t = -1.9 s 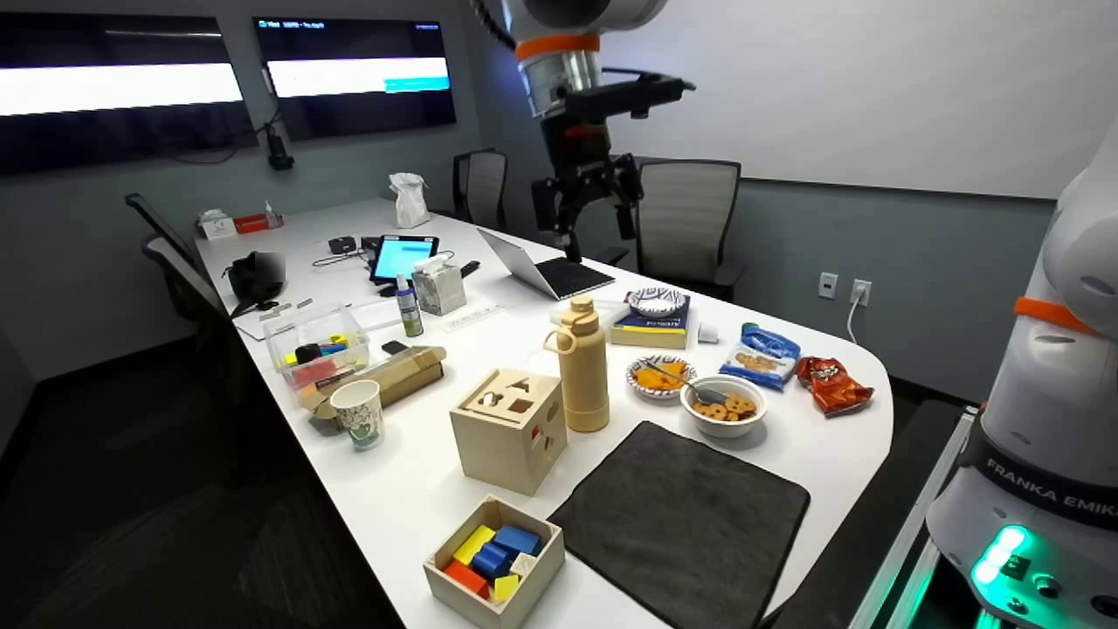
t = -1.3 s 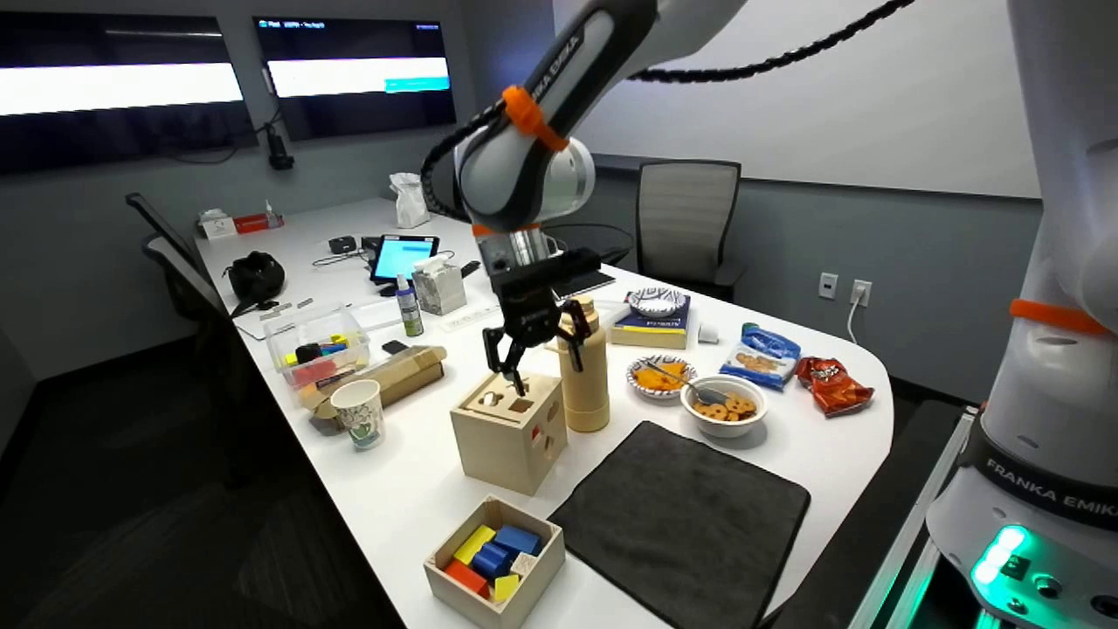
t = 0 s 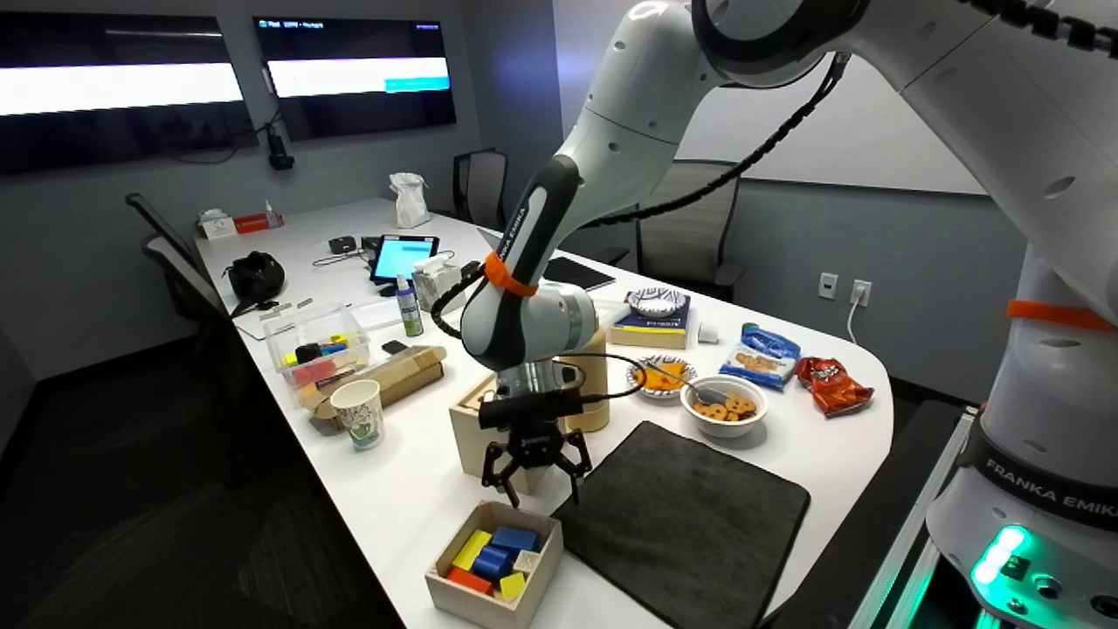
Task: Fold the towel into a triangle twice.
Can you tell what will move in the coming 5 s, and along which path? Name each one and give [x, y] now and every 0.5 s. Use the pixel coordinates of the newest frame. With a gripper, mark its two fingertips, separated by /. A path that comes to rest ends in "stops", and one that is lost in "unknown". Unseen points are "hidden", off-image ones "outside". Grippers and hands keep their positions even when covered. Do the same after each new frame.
gripper: [575, 501]/[518, 511] [561, 502]/[504, 501] [578, 515]/[519, 511] [579, 496]/[524, 492] [590, 482]/[535, 486] [588, 481]/[536, 490] [594, 493]/[543, 506] [588, 501]/[543, 513] [572, 516]/[555, 521] [565, 526]/[564, 526] [576, 510]/[576, 510]

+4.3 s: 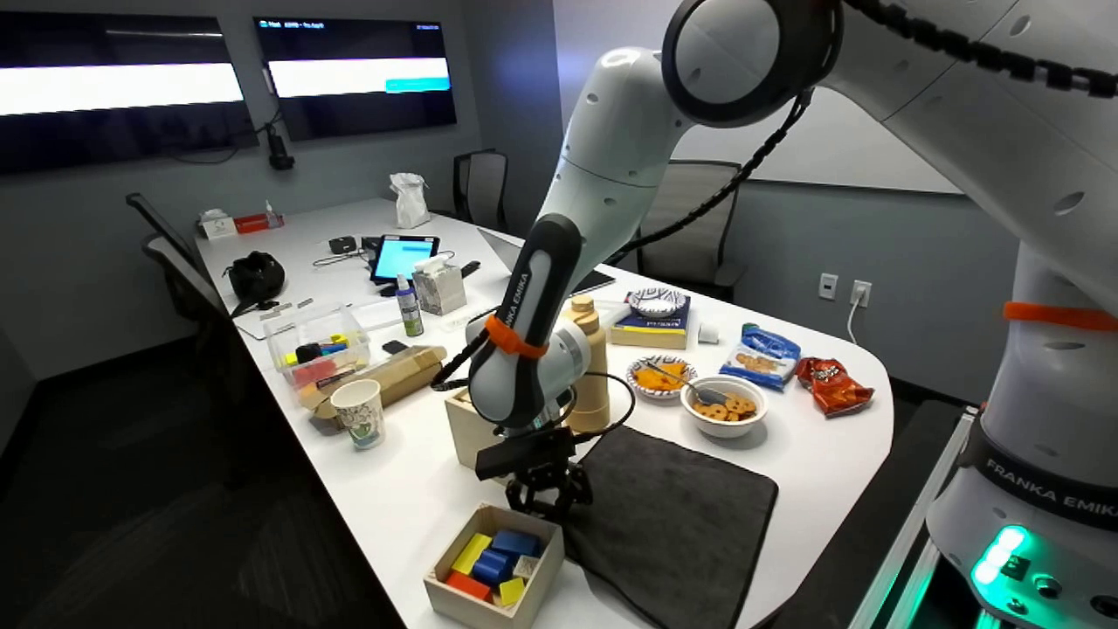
dark grey towel: [664, 526] [669, 527] [674, 524] [683, 524] [692, 524] [697, 521] [700, 521] [705, 521] [710, 519] stops
gripper: [564, 525]/[563, 526] [573, 520]/[573, 520] [588, 486]/[588, 486] [627, 470]/[627, 470] [646, 457]/[646, 457] [653, 471]/[653, 471] [679, 485]/[679, 485] [705, 483]/[705, 483] [729, 482]/[729, 482] [743, 477]/[743, 477] [750, 481]/[750, 481]

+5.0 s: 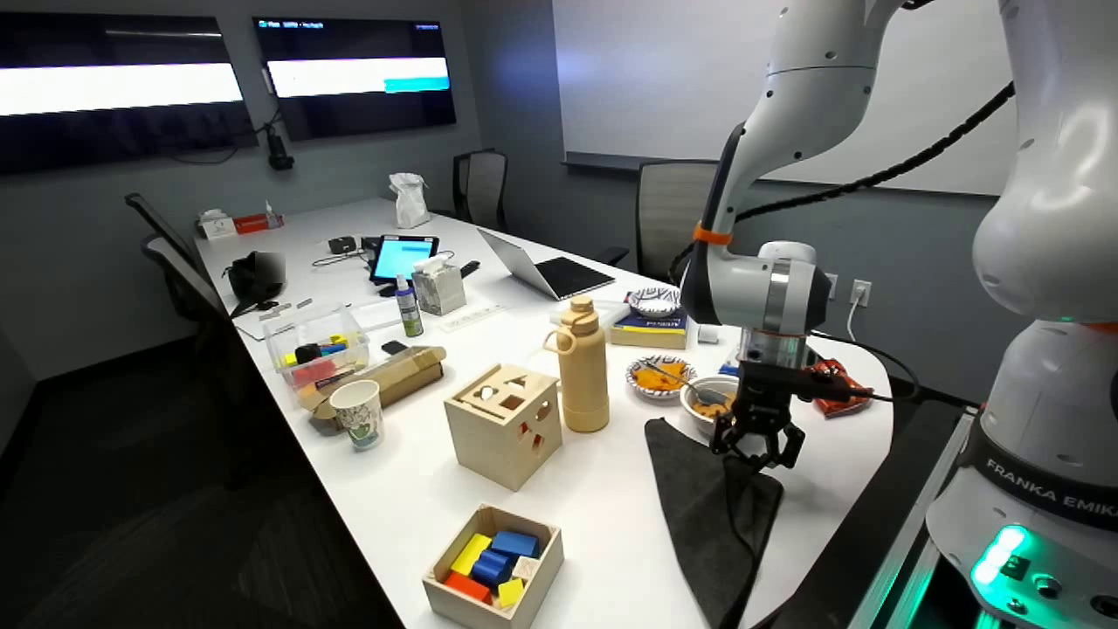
gripper: [750, 481]/[750, 481] [755, 484]/[754, 484] [778, 488]/[755, 484] [798, 480]/[742, 470] [768, 473]/[706, 466] [755, 464]/[693, 460] [755, 474]/[695, 471] [759, 485]/[703, 483] [762, 488]/[707, 487] [761, 486]/[713, 486] [750, 495]/[735, 495]

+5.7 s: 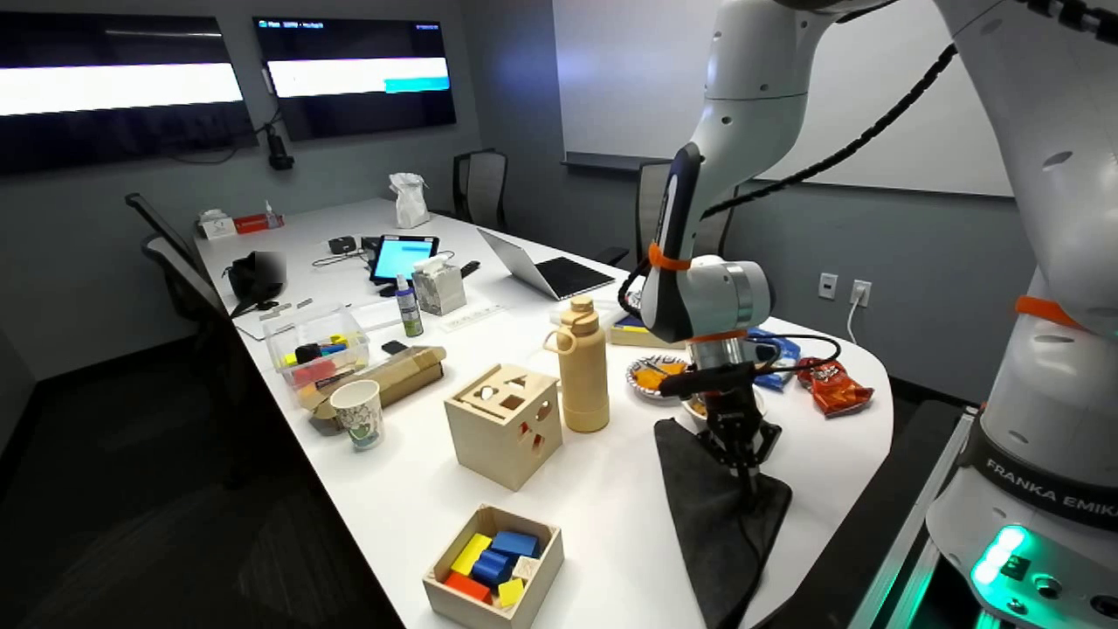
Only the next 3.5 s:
dark grey towel: [721, 521] [723, 520] [725, 519] [727, 519] [734, 518] [738, 518] stops
gripper: [752, 493]/[750, 493] [763, 494]/[761, 494] [775, 500]/[773, 500] [788, 500]/[786, 500] [798, 501]/[796, 501] [824, 511]/[797, 511] [845, 500]/[790, 502] [817, 473]/[760, 471]

